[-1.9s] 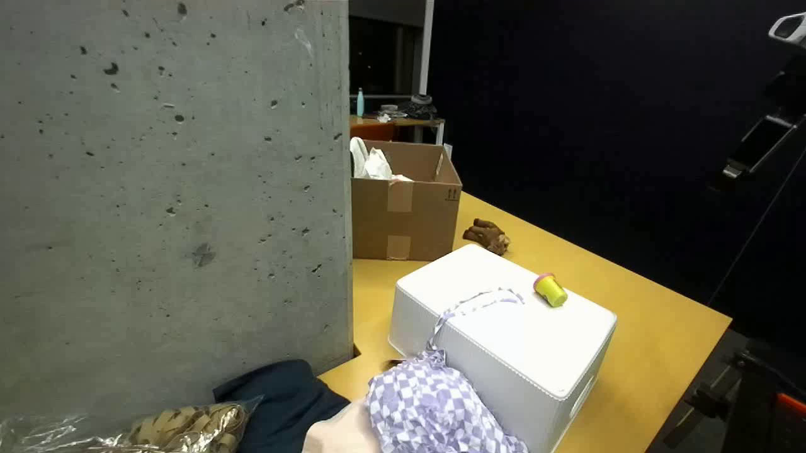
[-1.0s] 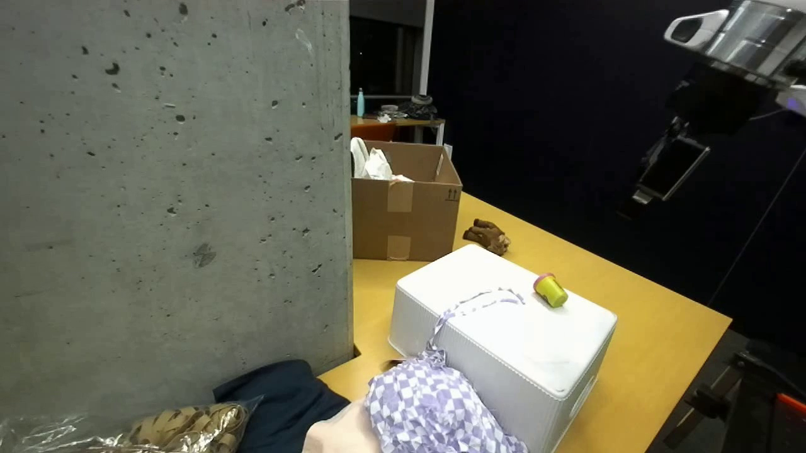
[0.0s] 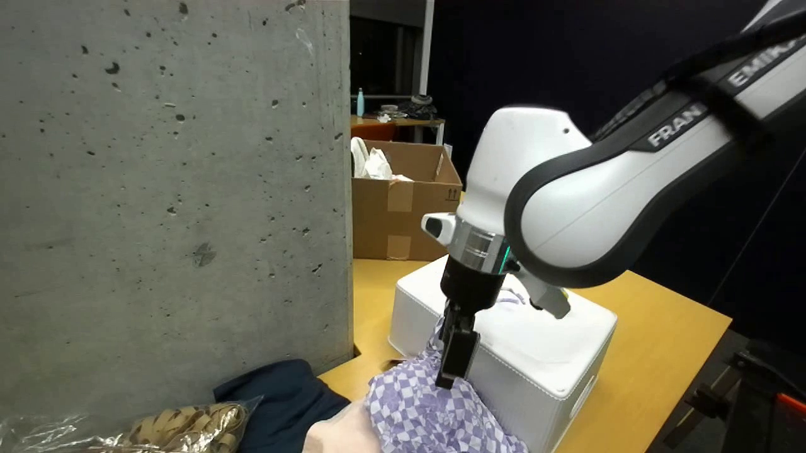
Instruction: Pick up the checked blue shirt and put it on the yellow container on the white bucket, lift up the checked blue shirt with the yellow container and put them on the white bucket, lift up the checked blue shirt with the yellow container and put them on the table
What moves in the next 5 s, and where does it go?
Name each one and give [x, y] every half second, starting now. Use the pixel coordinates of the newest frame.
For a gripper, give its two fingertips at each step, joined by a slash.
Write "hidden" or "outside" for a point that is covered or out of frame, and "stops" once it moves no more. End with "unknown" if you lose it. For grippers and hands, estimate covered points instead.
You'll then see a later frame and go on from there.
checked blue shirt: [436, 410] [434, 411] [433, 412] [423, 407] [402, 338] [423, 270] [489, 278] [533, 293] [542, 301] stops
gripper: [446, 340]/[444, 383] [421, 398]/[421, 442] [408, 411]/[407, 426] [388, 385]/[388, 387] [388, 276]/[388, 277] [443, 197]/[442, 197] [521, 208]/[520, 209] [597, 250]/[595, 251] [621, 253]/[605, 260] [616, 267]/[591, 279] [617, 290]/[591, 302]

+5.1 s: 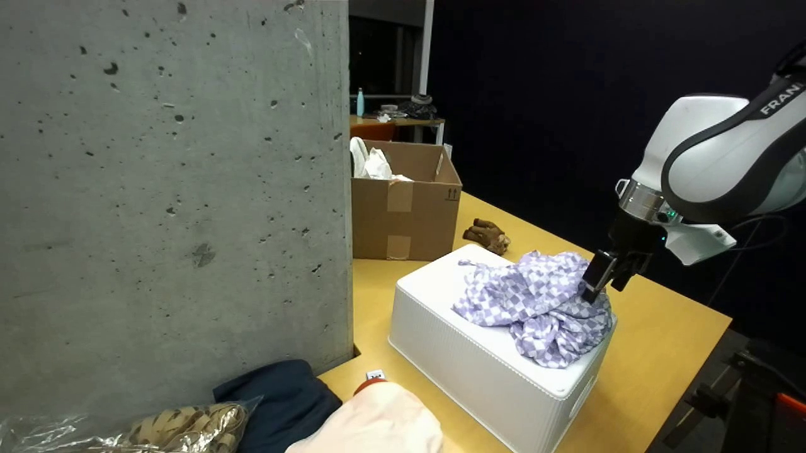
checked blue shirt: [542, 301] [533, 300] [523, 296] [518, 294] [516, 293] [515, 295] [514, 297] [513, 298] [513, 297] [512, 297] [507, 291]
gripper: [615, 289]/[589, 301] [593, 281]/[566, 290] [565, 287]/[545, 295] [547, 282]/[541, 284] [543, 265]/[533, 270] [556, 246]/[533, 259] [545, 244]/[521, 257] [537, 256]/[513, 269] [536, 264]/[512, 278] [527, 274]/[513, 283] [523, 270]/[509, 279]

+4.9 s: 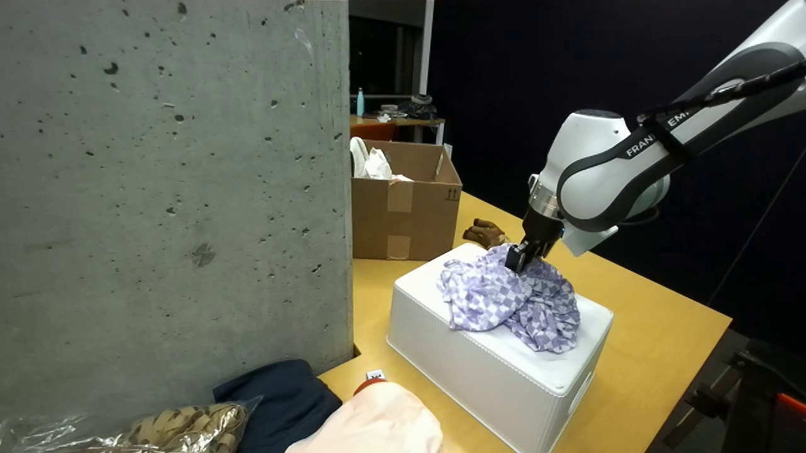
checked blue shirt: [511, 297] [499, 272] [515, 198] [550, 179] [577, 171] [549, 228] [523, 278] [510, 289] stops
gripper: [525, 273]/[512, 281] [507, 234]/[494, 244] [531, 154]/[515, 165] [596, 91]/[581, 97] [595, 127]/[586, 129] [565, 195]/[559, 196] [533, 251]/[527, 253] [527, 247]/[516, 255] [538, 244]/[524, 255] [529, 270]/[516, 281] [513, 280]/[508, 284]

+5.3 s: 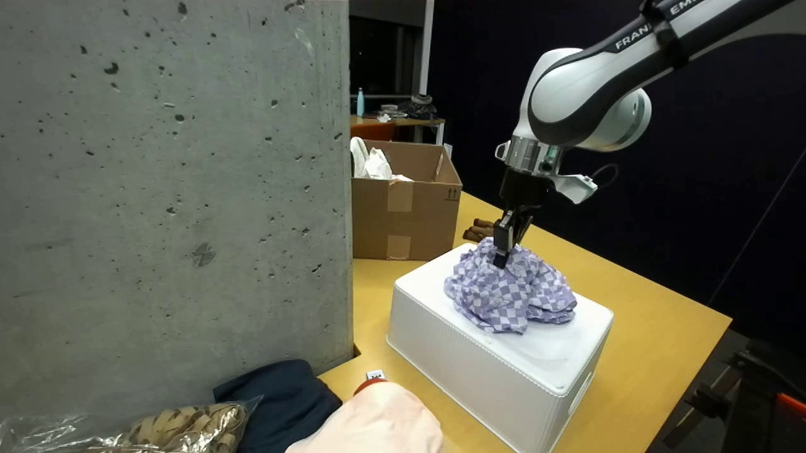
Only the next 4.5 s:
checked blue shirt: [508, 287] [522, 253] [543, 206] [626, 220] [652, 246] [625, 268] [604, 294] [608, 312] [606, 322] [606, 322]
gripper: [501, 265]/[500, 266] [514, 185]/[512, 185] [585, 77]/[583, 76] [690, 99]/[688, 99] [689, 139]/[687, 139] [634, 191]/[632, 190] [615, 246]/[613, 246] [640, 275]/[634, 274] [620, 272]/[597, 270] [599, 251]/[569, 253]

